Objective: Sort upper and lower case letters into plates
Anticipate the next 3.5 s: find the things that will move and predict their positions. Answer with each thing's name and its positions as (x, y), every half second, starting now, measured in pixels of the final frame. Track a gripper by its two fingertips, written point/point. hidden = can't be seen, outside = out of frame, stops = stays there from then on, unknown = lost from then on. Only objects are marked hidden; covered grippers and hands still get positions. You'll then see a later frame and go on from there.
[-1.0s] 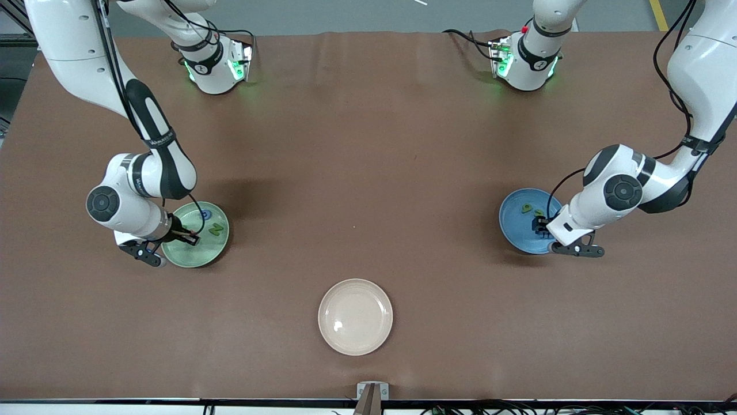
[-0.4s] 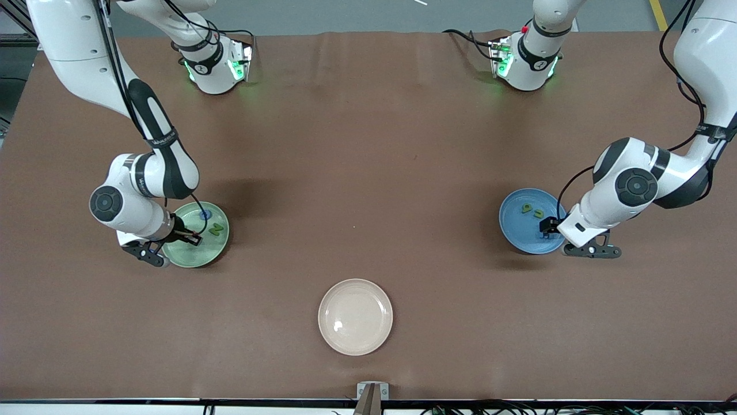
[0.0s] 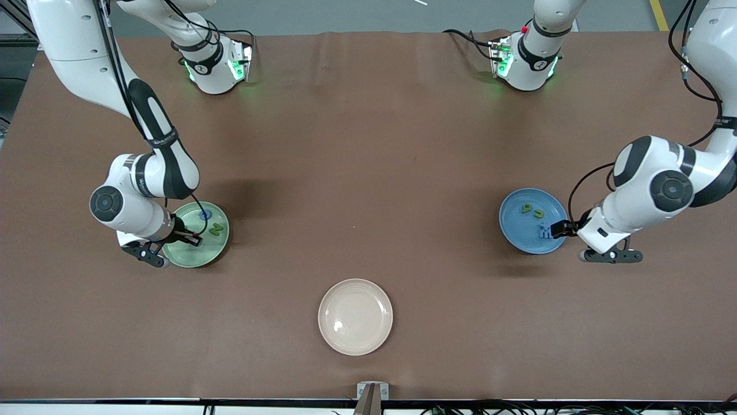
robot's left gripper: (556, 236)/(589, 236) (551, 228)/(582, 230) (554, 224)/(590, 224) (598, 193)/(640, 193) (637, 155)/(684, 156) (649, 150)/(698, 150) (643, 149)/(692, 150) (635, 149)/(684, 150)
robot's right gripper: (190, 237)/(199, 242) (191, 239)/(200, 243) (184, 238)/(204, 247) (168, 234)/(195, 246) (119, 229)/(155, 236) (61, 223)/(101, 227) (38, 220)/(81, 221) (40, 219)/(83, 220)

